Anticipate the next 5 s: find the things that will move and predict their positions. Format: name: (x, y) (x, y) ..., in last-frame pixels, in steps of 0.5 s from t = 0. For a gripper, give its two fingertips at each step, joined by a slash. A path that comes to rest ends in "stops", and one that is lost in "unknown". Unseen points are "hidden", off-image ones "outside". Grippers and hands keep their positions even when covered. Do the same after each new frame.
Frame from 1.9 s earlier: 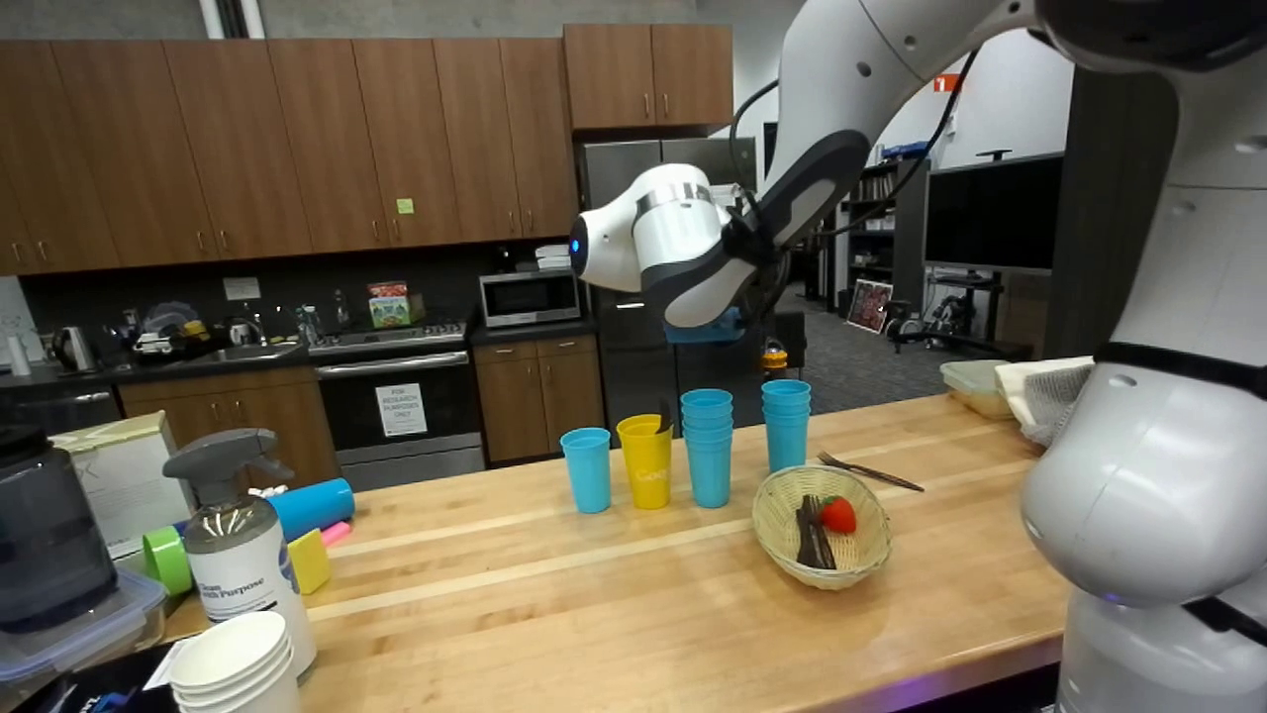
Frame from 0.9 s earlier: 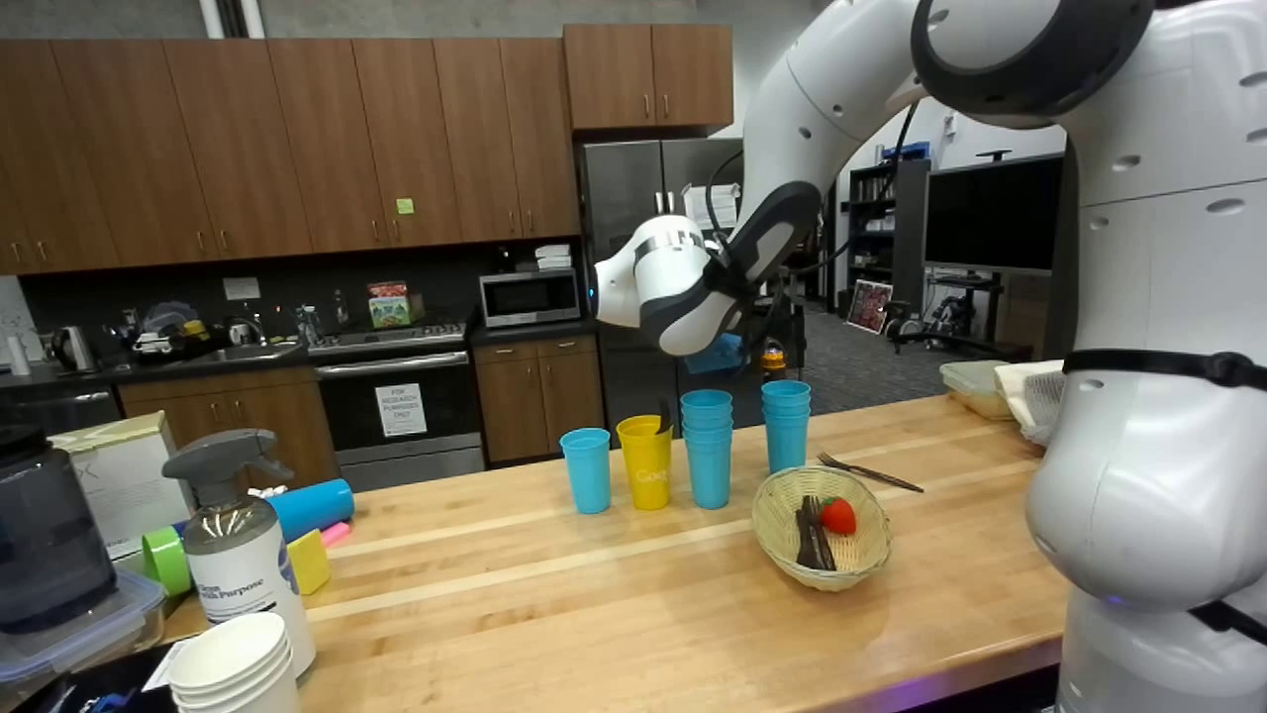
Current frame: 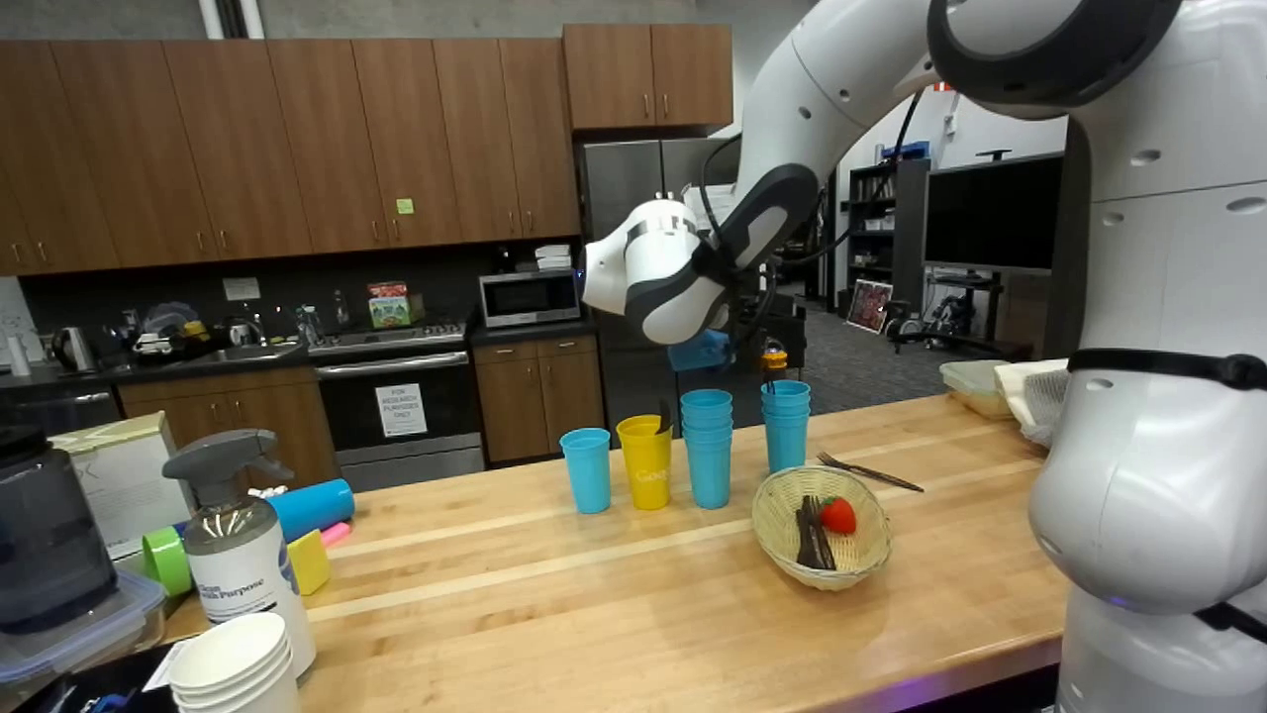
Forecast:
gripper: (805, 314)/(768, 321) (819, 300)/(782, 302) (855, 283)/(816, 283) (869, 284)/(827, 284) (871, 301)/(823, 305) (849, 339)/(793, 351) (834, 373)/(776, 391) (832, 372)/(774, 390) stops

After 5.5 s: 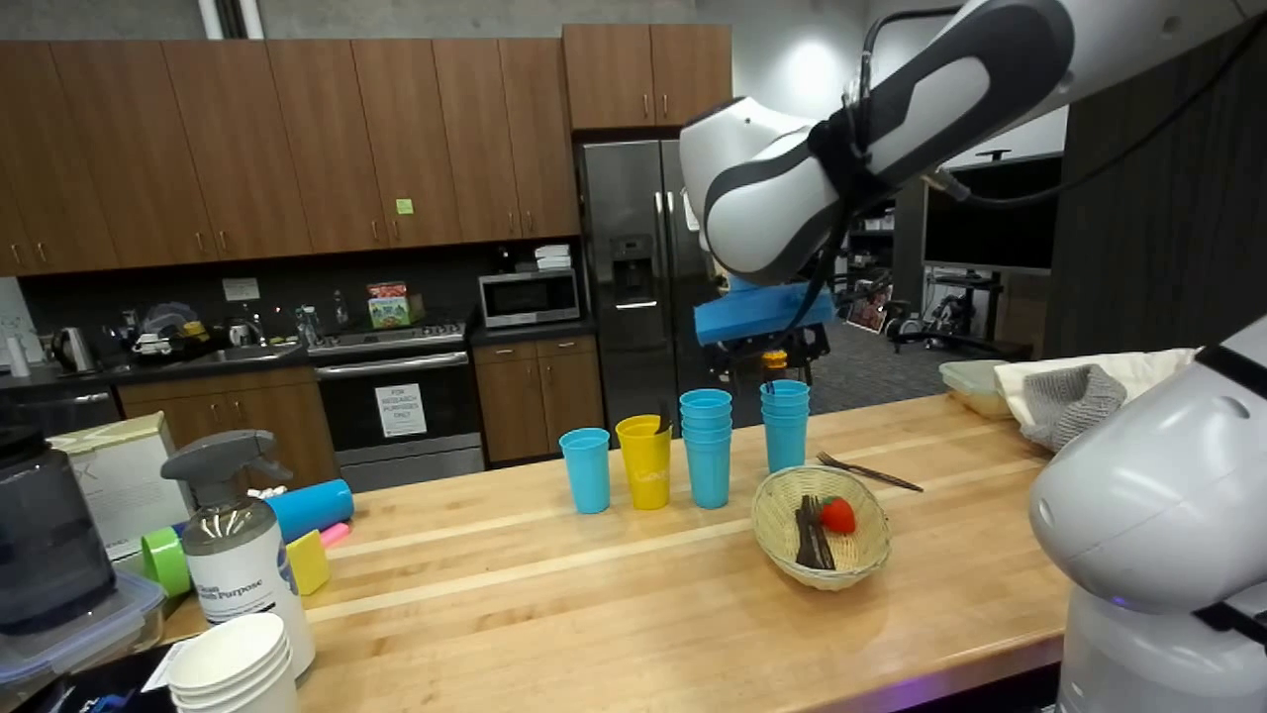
red toy strawberry: (837, 515) (837, 515) (837, 515) (837, 515) (837, 515) (837, 515) (837, 515) (837, 515) (837, 515) (836, 512) (812, 497)
bundle of black forks: (812, 533) (812, 533) (812, 533) (812, 533) (812, 533) (812, 533) (812, 533) (812, 533) (812, 533) (812, 526) (789, 509)
gripper: (806, 383)/(740, 394) (789, 430)/(726, 440) (800, 451)/(738, 464) (791, 460)/(730, 469) (785, 461)/(725, 471) (780, 452)/(721, 463) (778, 460)/(720, 472) (781, 492)/(722, 506) (794, 513)/(751, 526) (777, 515)/(770, 517) (757, 490)/(755, 490)

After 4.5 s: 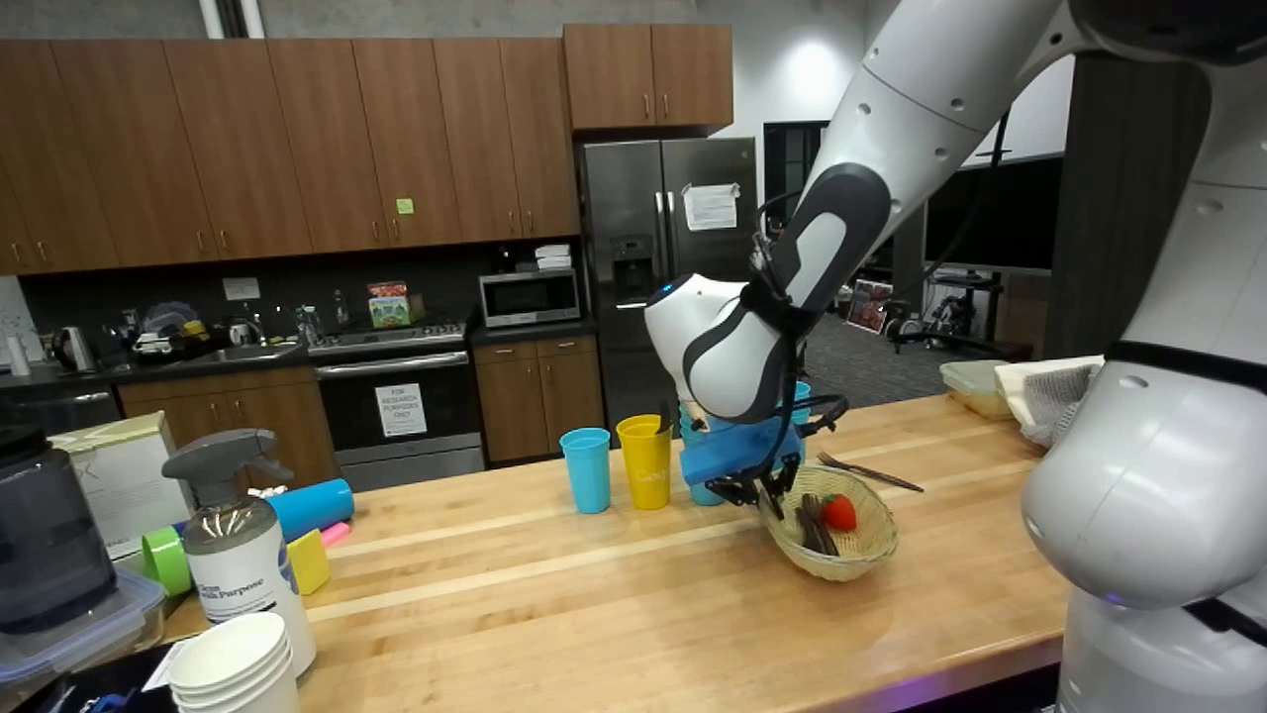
wicker basket: (827, 523) (811, 507) (804, 503) (773, 490) (739, 477) (730, 472) (726, 476) (721, 490) (709, 516) (701, 527) (701, 527)
red toy strawberry: (837, 513) (813, 497) (804, 497) (775, 484) (739, 472) (730, 467) (728, 470) (722, 485) (709, 508) stops
bundle of black forks: (814, 527) (789, 509) (780, 505) (750, 488) (716, 474) (708, 469) (704, 472) (700, 487) (694, 518) (693, 537) (693, 537)
stack of blue cups: (707, 448) (707, 448) (705, 448) (701, 445) (692, 443) (688, 442) (681, 443) stops
gripper: (779, 516)/(770, 519) (759, 491)/(756, 491) (747, 489)/(745, 490) (718, 476)/(715, 477) (681, 470)/(679, 471) (675, 465)/(673, 466) (672, 465)/(669, 467) (683, 460)/(668, 468) (696, 443)/(651, 468) (697, 438)/(639, 466) (690, 439)/(632, 461)

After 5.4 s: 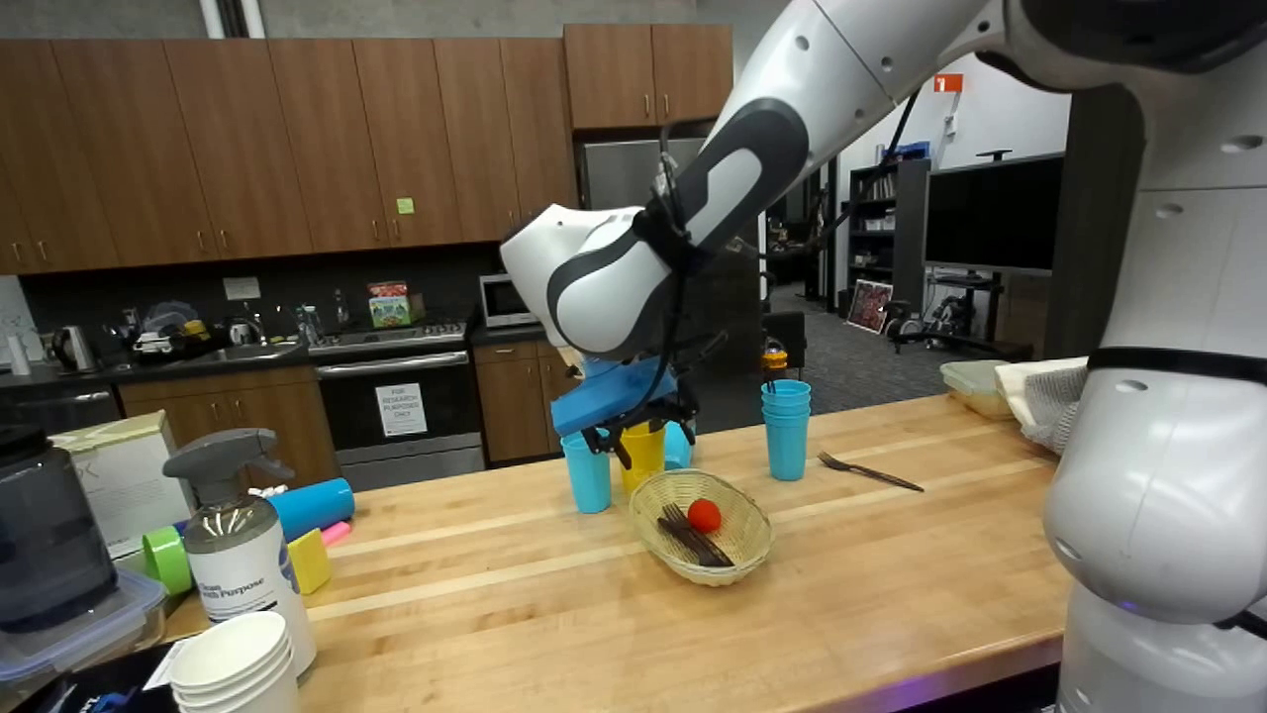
wicker basket: (701, 527) (701, 527) (701, 527) (705, 525) (719, 521) (734, 518) stops
red toy strawberry: (703, 515) (703, 515) (703, 515) (705, 515) (721, 511) (738, 506) (750, 503) stops
bundle of black forks: (693, 537) (693, 537) (693, 537) (693, 533) (709, 529) (726, 526) (738, 523) stops
gripper: (690, 442)/(632, 464) (690, 452)/(631, 476) (699, 458)/(639, 483) (806, 475)/(747, 496) (855, 480)/(794, 496) (859, 463)/(797, 479) (861, 455)/(797, 470) (830, 445)/(767, 460) (786, 457)/(724, 474) (758, 485)/(697, 501) (763, 508)/(701, 522)

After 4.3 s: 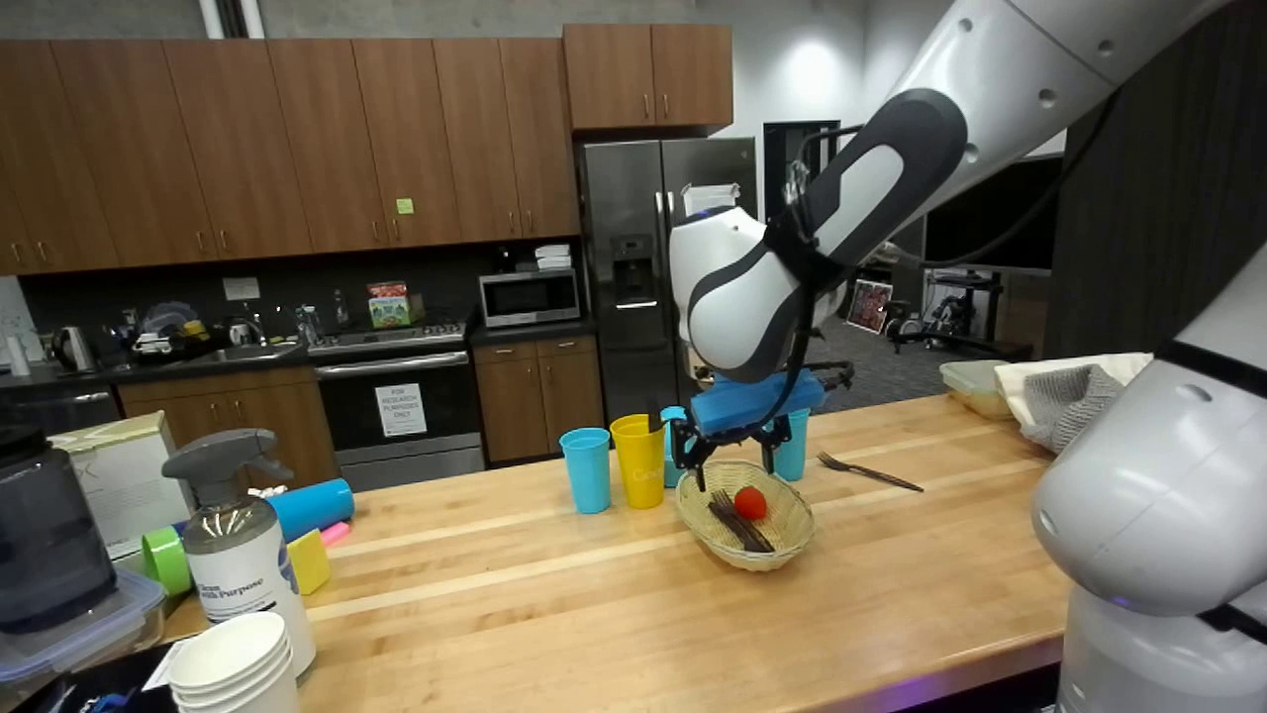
red toy strawberry: (750, 503) (752, 506) (754, 508) (756, 511) (758, 505) (761, 500) (763, 508) (761, 509) (767, 504) (785, 497) (794, 493)
bundle of black forks: (738, 523) (738, 525) (737, 527) (737, 529) (741, 526) (743, 524) (728, 532) (725, 531) (747, 500) (805, 426) (839, 373)
gripper: (766, 471)/(704, 488) (759, 501)/(698, 516) (766, 509)/(706, 520) (766, 504)/(708, 509) (768, 510)/(711, 516) (759, 518)/(725, 522) (740, 526)/(736, 526) (738, 526)/(733, 527) (753, 506)/(749, 507) (826, 413)/(822, 413) (854, 357)/(849, 357)

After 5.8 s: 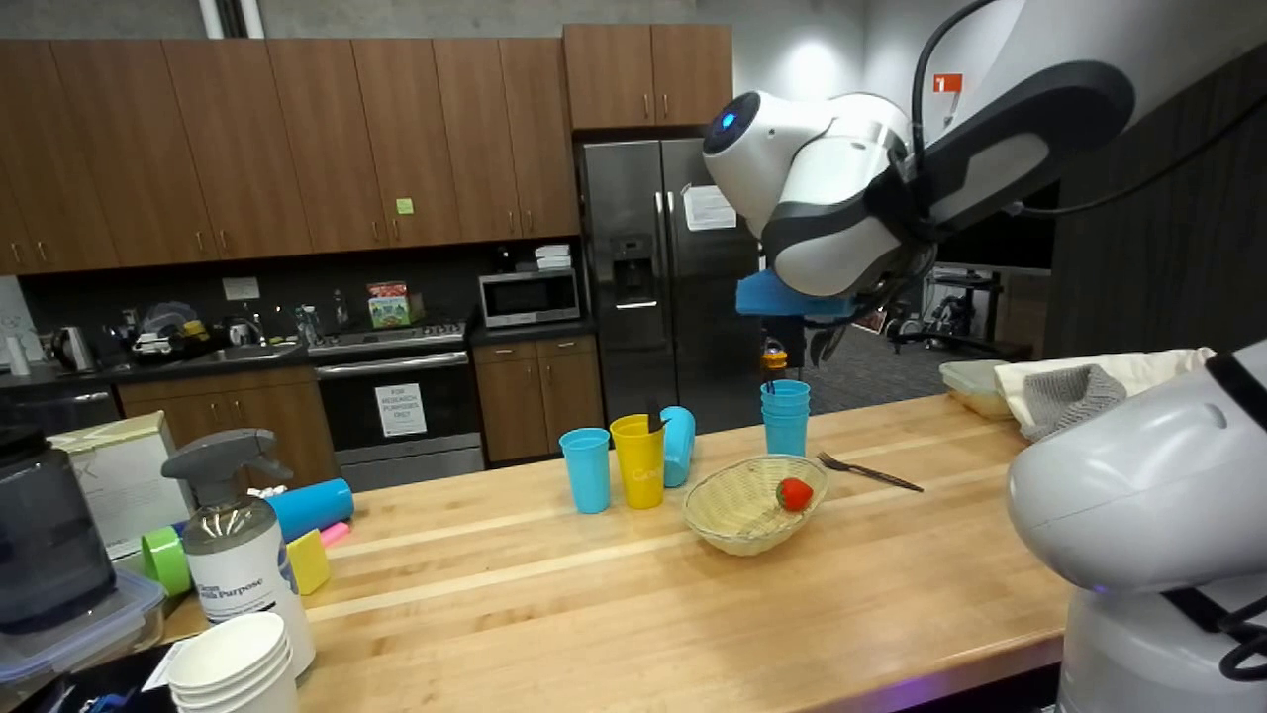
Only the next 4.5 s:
bundle of black forks: (833, 333) hidden hidden hidden hidden hidden hidden (567, 362) (581, 371) (592, 378)
gripper: (853, 308)/(849, 308) (795, 262)/(790, 262) (709, 228)/(704, 228) (637, 229)/(633, 230) (617, 280)/(613, 282) (608, 283)/(604, 284) (570, 300)/(566, 301) (560, 337)/(556, 338) (578, 350)/(575, 351) (603, 353)/(600, 354)

